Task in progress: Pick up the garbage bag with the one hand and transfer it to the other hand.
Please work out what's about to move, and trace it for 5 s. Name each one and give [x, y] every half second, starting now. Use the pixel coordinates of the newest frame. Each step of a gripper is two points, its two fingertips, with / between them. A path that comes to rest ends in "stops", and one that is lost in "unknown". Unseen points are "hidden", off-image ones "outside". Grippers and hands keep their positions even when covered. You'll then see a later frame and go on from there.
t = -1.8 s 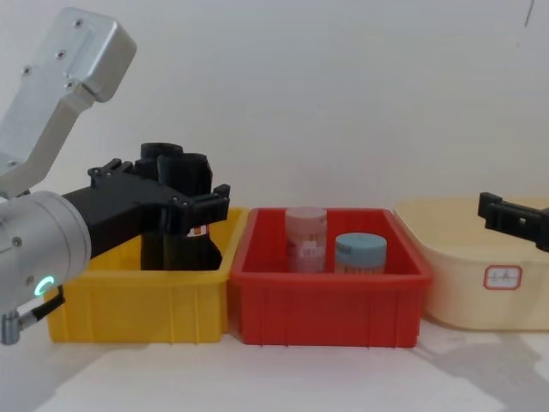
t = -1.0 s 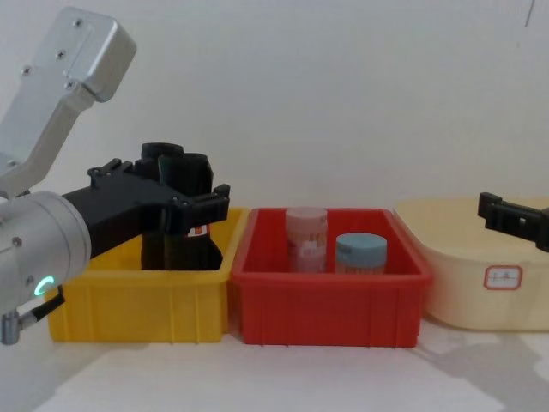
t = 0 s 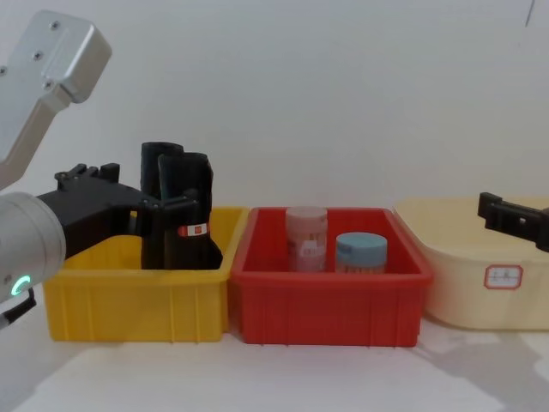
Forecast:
black garbage bag roll: [187, 233] [187, 233] [187, 233] [189, 230] [188, 205] [212, 130] [292, 88] [396, 83] [468, 85] [492, 87] [497, 87]
robot's left gripper: [124, 171]/[197, 197] [139, 175]/[208, 198] [157, 177]/[222, 198] [181, 179]/[221, 192] [184, 152]/[215, 162] [211, 75]/[241, 87] [300, 31]/[330, 44] [404, 23]/[436, 34] [473, 21]/[507, 29] [495, 21]/[531, 27] [503, 22]/[539, 27]

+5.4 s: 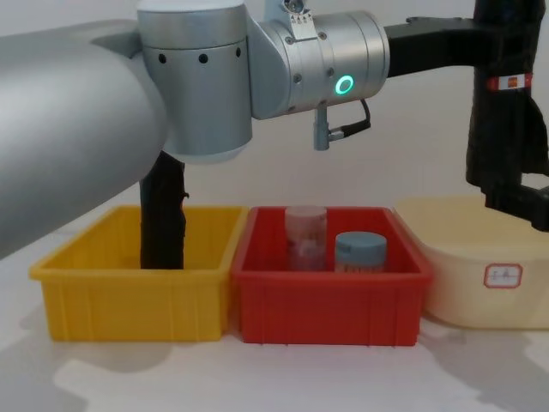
black garbage bag roll: [502, 88] [503, 88] [503, 88] [503, 88] [503, 88] [499, 89] [495, 90] [507, 94] [532, 99] hidden hidden
robot's left gripper: [505, 22]/[541, 27] [506, 22]/[542, 27] [506, 22]/[542, 27] [506, 22]/[542, 27] [506, 22]/[542, 27] [506, 22]/[542, 27] [494, 20]/outside [486, 19]/outside stops
robot's right gripper: [484, 173]/outside [471, 157]/outside [460, 142]/[540, 125] [447, 134]/[525, 118] [448, 131]/[513, 118] [460, 128]/[499, 121] [459, 128]/[498, 121] [467, 131]/[506, 124] [507, 136]/[545, 131] outside outside

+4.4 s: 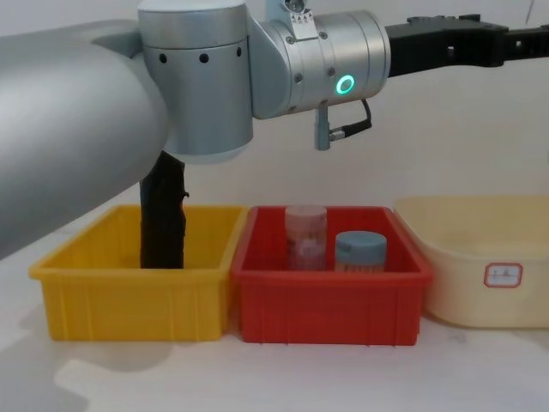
robot's left gripper: [486, 19]/outside [486, 19]/outside [486, 19]/outside [485, 19]/outside [485, 19]/outside outside outside outside outside stops
robot's right gripper: outside outside outside outside outside [544, 101]/outside [488, 110]/outside [420, 144]/[493, 124] [373, 191]/[444, 167] [336, 224]/[404, 196] [311, 235]/[378, 209]

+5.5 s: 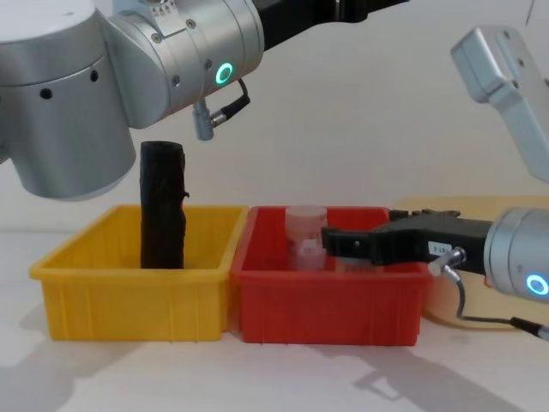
toothpick jar with blue lid: [360, 275] [360, 275] [359, 275] [357, 274] [357, 274] [355, 272] [356, 242] [391, 177] [460, 150] [499, 215] [519, 255]
robot's right gripper: [322, 232]/[387, 214] [337, 237]/[399, 221] [324, 245]/[385, 227] [322, 243]/[383, 225] [321, 244]/[382, 227] [325, 248]/[373, 233] [328, 223]/[369, 212] [365, 129]/[407, 125] [446, 107]/[489, 103] [476, 160]/[518, 151] [480, 185]/[543, 170]

